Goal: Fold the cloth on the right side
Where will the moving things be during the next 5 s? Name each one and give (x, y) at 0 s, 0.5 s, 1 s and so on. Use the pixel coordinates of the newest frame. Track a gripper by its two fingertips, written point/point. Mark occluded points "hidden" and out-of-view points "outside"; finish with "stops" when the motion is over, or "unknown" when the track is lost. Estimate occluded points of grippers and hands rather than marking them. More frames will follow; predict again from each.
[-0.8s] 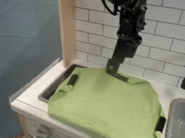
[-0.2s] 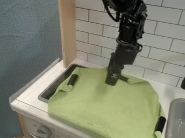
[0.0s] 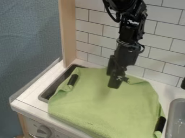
green cloth with black tape: (108, 104) (108, 104) (108, 104) (108, 104) (108, 104) (108, 104) (108, 104) (109, 105) (108, 105) (106, 104) (100, 102)
black robot gripper: (109, 75)/(113, 88) (115, 81)/(129, 95) (122, 90)/(143, 102) (132, 101)/(157, 112) (142, 110)/(167, 122) (147, 117)/(171, 130) (155, 123)/(174, 134) (159, 124)/(171, 131) (158, 122)/(165, 126) (152, 117)/(156, 119) (131, 99)/(135, 101)

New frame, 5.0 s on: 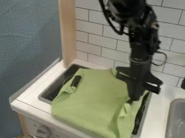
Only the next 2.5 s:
green cloth with black tape: (100, 102) (98, 100) (96, 100) stops
black robot gripper: (131, 99)/(135, 101) (118, 92)/(122, 93) (108, 93)/(111, 94) (102, 93)/(111, 96) (98, 86)/(110, 92) (94, 71)/(110, 78)

